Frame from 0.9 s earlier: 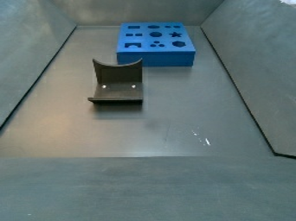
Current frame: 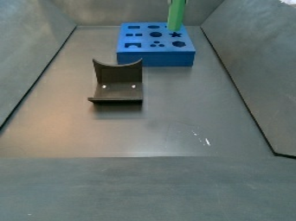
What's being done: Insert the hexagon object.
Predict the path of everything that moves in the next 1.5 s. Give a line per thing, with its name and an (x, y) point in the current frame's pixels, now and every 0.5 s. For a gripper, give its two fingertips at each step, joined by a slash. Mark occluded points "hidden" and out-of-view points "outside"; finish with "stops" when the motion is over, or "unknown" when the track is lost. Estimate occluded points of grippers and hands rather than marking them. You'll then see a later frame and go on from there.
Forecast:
green hexagonal peg: (176, 10) (181, 23) (182, 27) (176, 40)
robot gripper: (169, 4)/(186, 4) (173, 18)/(189, 18) (174, 22)/(191, 22) (169, 36)/(184, 36)

